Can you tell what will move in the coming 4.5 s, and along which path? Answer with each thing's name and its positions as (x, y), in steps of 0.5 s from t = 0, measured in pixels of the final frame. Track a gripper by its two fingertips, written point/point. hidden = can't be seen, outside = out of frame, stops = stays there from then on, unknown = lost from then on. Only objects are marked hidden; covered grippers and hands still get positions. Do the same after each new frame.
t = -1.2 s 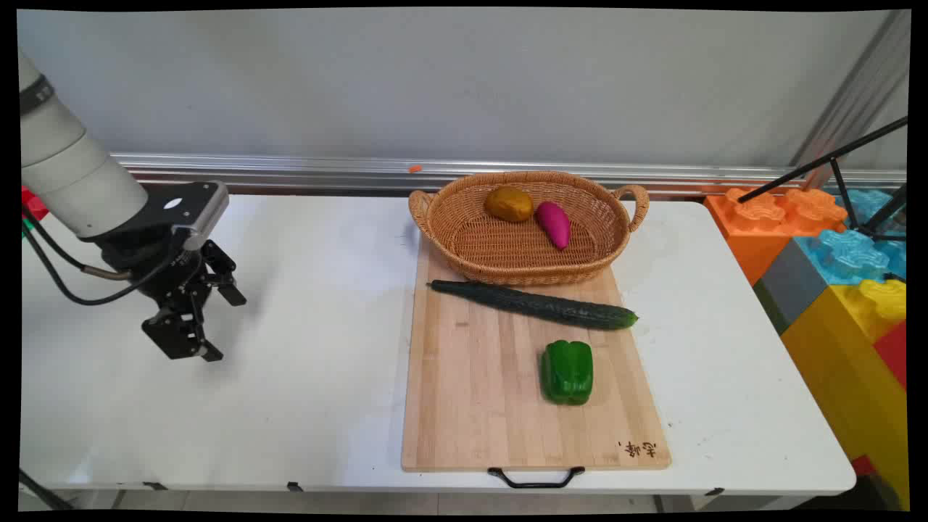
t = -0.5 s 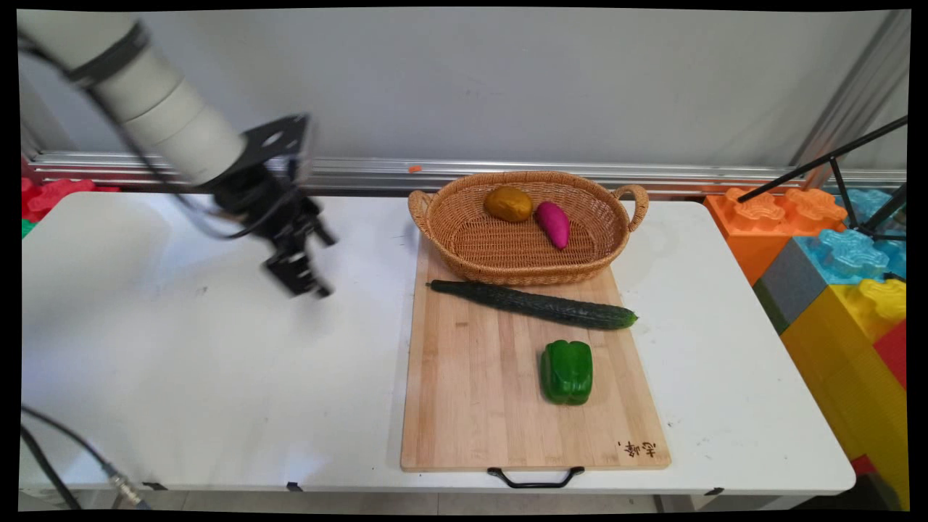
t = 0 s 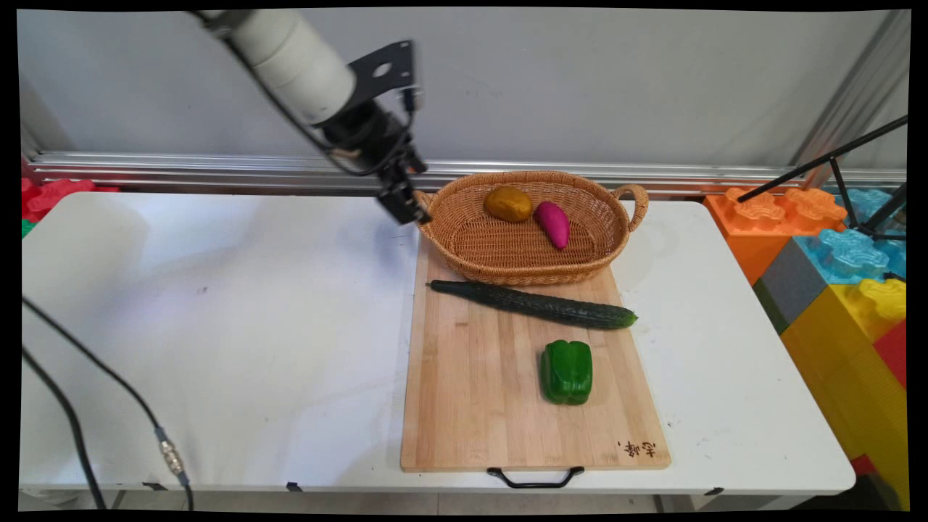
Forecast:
yellow-brown potato: (509, 204) (509, 204) (509, 204) (509, 204) (509, 203) (502, 185) (501, 189) (483, 245) (474, 309) (478, 346)
black robot gripper: (426, 220)/(422, 170) (474, 204)/(474, 155) (499, 218)/(496, 174) (507, 225)/(506, 185) (510, 220)/(509, 192) (508, 200)/(507, 175) (513, 201)/(509, 177) (495, 258)/(492, 232) (482, 326)/(483, 297) (486, 367)/(485, 334)

